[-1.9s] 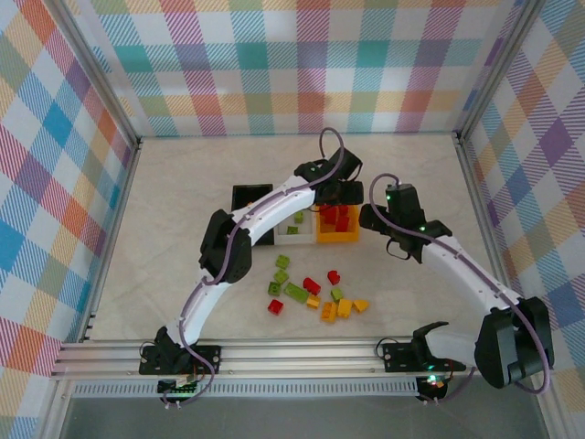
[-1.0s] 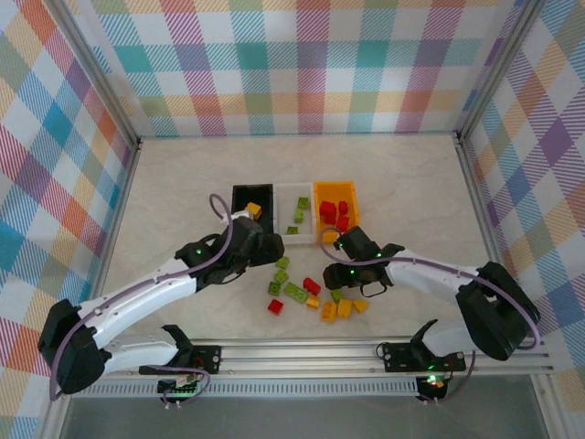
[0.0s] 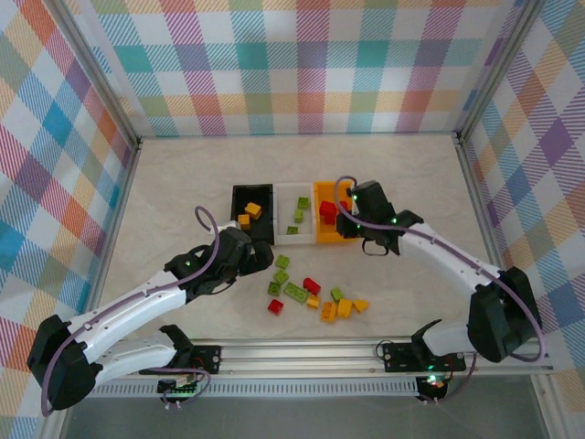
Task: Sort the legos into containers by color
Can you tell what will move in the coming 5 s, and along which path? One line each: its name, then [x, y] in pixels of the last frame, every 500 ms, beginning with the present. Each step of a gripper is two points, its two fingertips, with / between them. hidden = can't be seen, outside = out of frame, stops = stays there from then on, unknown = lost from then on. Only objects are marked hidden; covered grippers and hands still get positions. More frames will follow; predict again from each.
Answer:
small green lego brick: [282, 262] [282, 262] [282, 262] hidden hidden hidden hidden hidden [297, 208] stops
robot's left gripper: [234, 261]/[265, 252] [235, 261]/[265, 253] [253, 260]/[282, 259] [269, 260]/[291, 265] [278, 260]/[287, 263] [283, 223]/[293, 223] [287, 206]/[305, 205] [279, 227]/[306, 227] [263, 272]/[287, 275] [267, 273]/[283, 276] [270, 267]/[280, 269]
robot's right gripper: [340, 223]/[347, 223] [333, 208]/[349, 207] [333, 208]/[354, 207] [339, 216]/[361, 216] [342, 218]/[364, 218] [343, 220]/[366, 219] [344, 219]/[367, 219] [344, 220]/[368, 220] [344, 225]/[368, 225] stops

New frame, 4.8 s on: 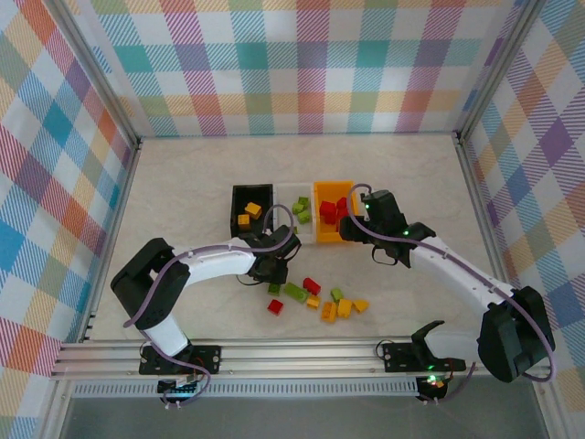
small green lego brick: [336, 294] [336, 294] [336, 294] [336, 294] hidden hidden hidden hidden hidden [290, 200] [290, 200]
robot's left gripper: [268, 273]/[278, 275] [286, 235]/[296, 235] [289, 211]/[308, 211] [282, 211]/[314, 210] [256, 255]/[288, 252] [251, 258]/[283, 254] [235, 264]/[267, 258] [228, 270]/[259, 263] [242, 270]/[273, 267] [318, 291]/[338, 303] [324, 303]/[343, 318]
robot's right gripper: [345, 225]/[369, 225] [346, 227]/[369, 227] [348, 227]/[371, 227] [341, 244]/[361, 244] [330, 293]/[345, 288] [333, 294]/[340, 292] [303, 237]/[309, 235] [284, 203]/[296, 200] [299, 204]/[321, 201] [343, 222]/[365, 224] [352, 218]/[374, 221]

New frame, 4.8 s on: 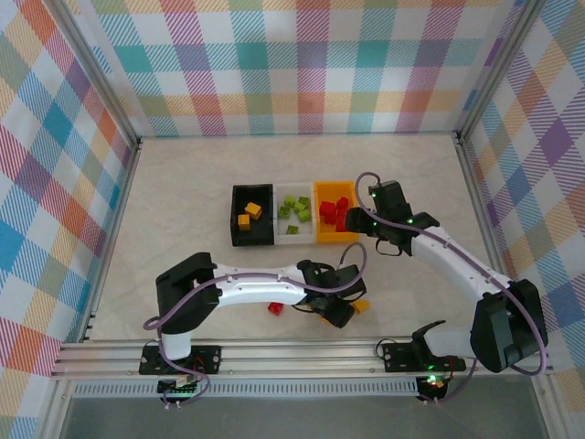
long yellow lego brick: [329, 312] [328, 313] [326, 314] hidden hidden [260, 220] [258, 226] stops
robot's left gripper: [324, 302]/[342, 316] [324, 302]/[341, 317] [326, 305]/[335, 313] [306, 261]/[316, 266] [248, 207]/[260, 206] [249, 206]/[275, 203] [323, 268]/[349, 284] [329, 291]/[348, 307] [333, 298]/[347, 310] [326, 289]/[334, 295] [254, 209]/[265, 207]

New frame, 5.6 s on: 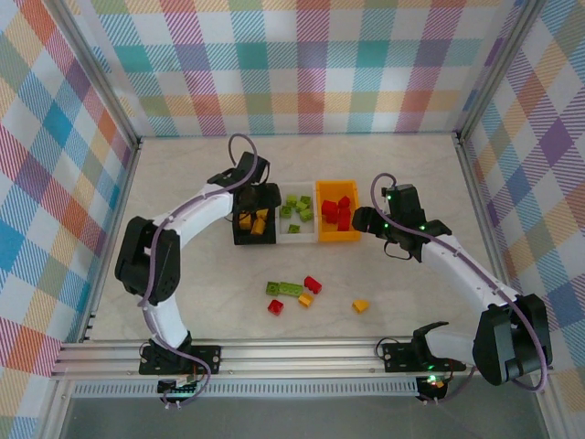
small yellow lego brick: [361, 305] [361, 305] [361, 305] hidden hidden hidden hidden hidden [265, 200] stops
robot's left gripper: [248, 203]/[273, 198] [324, 247]/[349, 263] [342, 299]/[362, 321] [353, 297]/[370, 316] [356, 302]/[363, 312] [309, 255]/[319, 261] [244, 209]/[255, 207] [243, 202]/[266, 198] [250, 205]/[282, 199] [228, 254]/[258, 245] [230, 270]/[258, 260]
robot's right gripper: [358, 218]/[380, 224] [358, 218]/[381, 224] [363, 218]/[385, 225] [359, 219]/[380, 225] [360, 216]/[380, 222] [356, 221]/[376, 227] [327, 245]/[347, 245] [317, 262]/[337, 258] [304, 284]/[319, 275] [309, 279]/[314, 276] [330, 204]/[337, 203]

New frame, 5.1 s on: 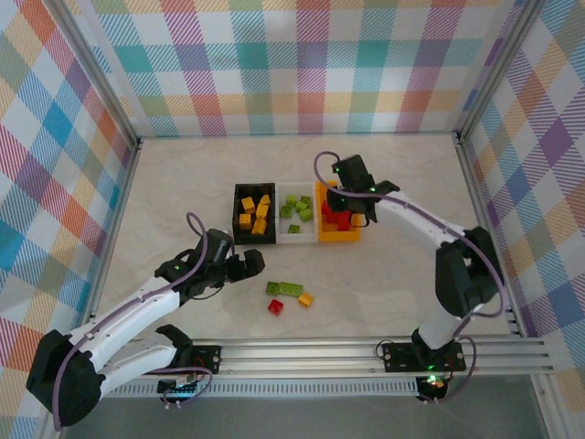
small green lego brick: [272, 288] [272, 288] hidden hidden hidden hidden hidden [292, 219] stops
long green lego brick: [291, 289] [291, 289] [291, 289] [294, 282] [297, 274] [301, 267] hidden hidden hidden hidden [301, 267]
robot's left gripper: [230, 271]/[259, 262] [232, 275]/[261, 266] [257, 285]/[282, 286] [254, 285]/[271, 287] [271, 259]/[280, 259] [288, 203]/[299, 202] [279, 215]/[307, 216] [230, 260]/[264, 257] [219, 262]/[252, 255] [217, 264]/[250, 257] [215, 269]/[247, 261]
robot's right gripper: [332, 199]/[338, 198] [325, 190]/[345, 189] [327, 205]/[348, 203] [329, 208]/[351, 207] [332, 213]/[354, 211] [340, 221]/[363, 220] [339, 221]/[363, 221] [301, 287]/[320, 276] [303, 304]/[315, 294] [299, 290]/[306, 285] [262, 219]/[269, 215]

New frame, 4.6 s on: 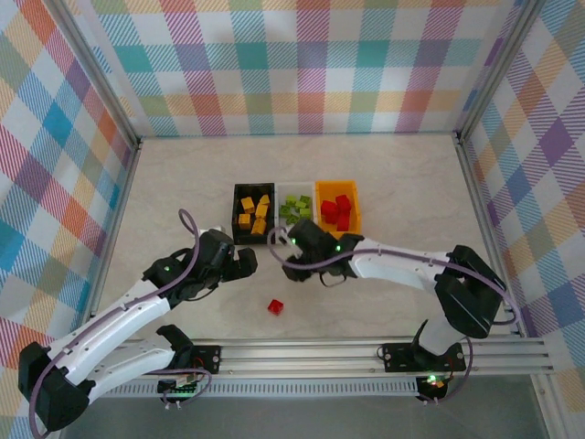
long green lego brick: hidden [301, 267] [301, 267] [301, 267] hidden hidden hidden hidden hidden [287, 209] [287, 209]
robot's left gripper: [216, 266]/[248, 258] [216, 271]/[248, 262] [219, 273]/[251, 265] [257, 269]/[288, 269] [282, 264]/[308, 274] [298, 267]/[310, 273] [290, 241]/[301, 244] [285, 204]/[300, 204] [282, 223]/[313, 227] [260, 300]/[286, 309] [269, 303]/[281, 306]
robot's right gripper: [288, 269]/[295, 264] [258, 212]/[265, 209] [252, 210]/[269, 203] [298, 231]/[319, 225] [327, 233]/[349, 229] [332, 230]/[354, 226] [334, 229]/[356, 226] [335, 228]/[358, 226] [336, 230]/[361, 228] stops

